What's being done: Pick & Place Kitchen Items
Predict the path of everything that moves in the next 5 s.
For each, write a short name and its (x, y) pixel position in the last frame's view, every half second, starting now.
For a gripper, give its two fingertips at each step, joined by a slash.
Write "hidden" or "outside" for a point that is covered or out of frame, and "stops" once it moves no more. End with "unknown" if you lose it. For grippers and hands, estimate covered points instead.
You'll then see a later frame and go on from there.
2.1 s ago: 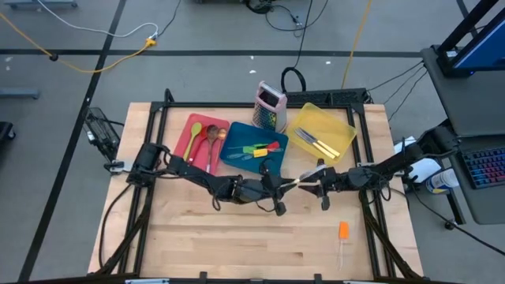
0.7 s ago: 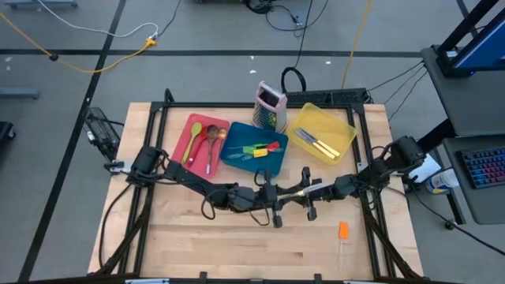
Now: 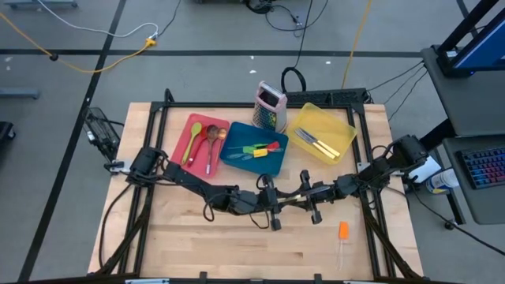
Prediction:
knife with cream handle: (305, 195) (311, 197) (319, 204) hidden (317, 198) (317, 198) (318, 197) (315, 200) (305, 198) stops
robot's left gripper: (296, 196)/(296, 199) (296, 197)/(297, 199) (295, 198)/(296, 200) (291, 210)/(291, 212) (272, 205)/(272, 207) (261, 186)/(261, 188) (262, 177)/(263, 179) (262, 186)/(262, 188) (259, 204)/(259, 206) stops
robot's right gripper: (287, 204)/(285, 199) (287, 204)/(285, 199) (283, 198)/(283, 198) (289, 215)/(288, 213) (293, 218)/(289, 208) (317, 206)/(315, 197) (327, 197)/(327, 188) (325, 201)/(325, 199) (309, 200)/(309, 199) (313, 196)/(313, 193) (321, 202)/(320, 192)

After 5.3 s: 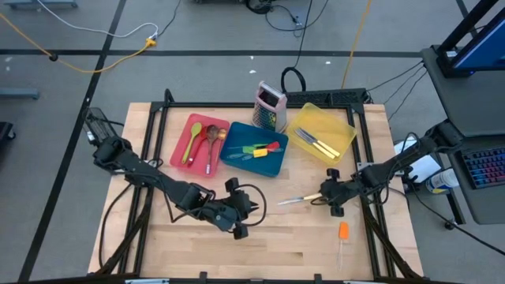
knife with cream handle: (304, 199) (297, 180) (291, 161) (301, 150) (315, 141) stops
robot's right gripper: (323, 198)/(323, 190) (316, 199)/(316, 195) (303, 185)/(303, 181) (313, 144)/(315, 141) (324, 149)/(327, 147) (317, 144)/(322, 139) (300, 194)/(300, 188) (298, 229)/(298, 221) (332, 243)/(337, 239) (339, 230)/(345, 229) (344, 225)/(347, 224)

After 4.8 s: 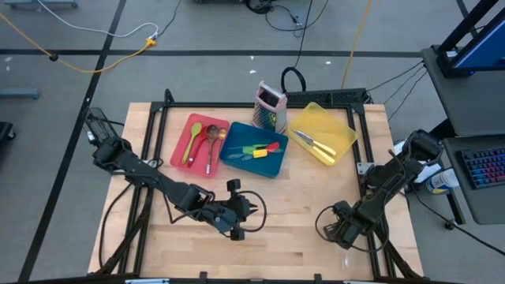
orange silicone brush with clear handle: (345, 244) (329, 221) (313, 198) (300, 181) (289, 171) (279, 161) (271, 155) (267, 153) (263, 151) stops
robot's left gripper: (258, 207)/(258, 209) (256, 212)/(256, 214) (256, 213)/(256, 215) (255, 214)/(256, 216) (255, 213)/(256, 216) (255, 213)/(256, 216) (256, 212)/(256, 215) (245, 196)/(246, 199) (208, 161)/(209, 163) (191, 158)/(192, 160) (197, 174)/(197, 176)
robot's right gripper: (340, 230)/(346, 227) (343, 225)/(344, 224) (312, 202)/(313, 201) (275, 162)/(276, 161) (260, 140)/(261, 138) (257, 142)/(258, 141) (256, 146)/(259, 141) (267, 169)/(269, 162) (286, 177)/(287, 168) (303, 182)/(304, 174) (319, 180)/(318, 172)

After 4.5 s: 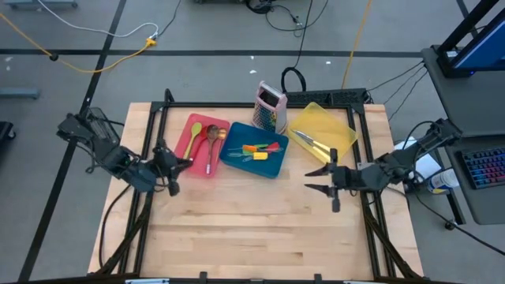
robot's left gripper: (192, 160)/(193, 162) (197, 173)/(197, 175) (200, 165)/(200, 167) (201, 158)/(201, 160) stops
robot's right gripper: (305, 183)/(305, 175) (320, 179)/(319, 171) (329, 173)/(329, 166) (328, 177)/(327, 170) (324, 185)/(323, 177) (319, 185)/(317, 178) (321, 182)/(320, 175) stops

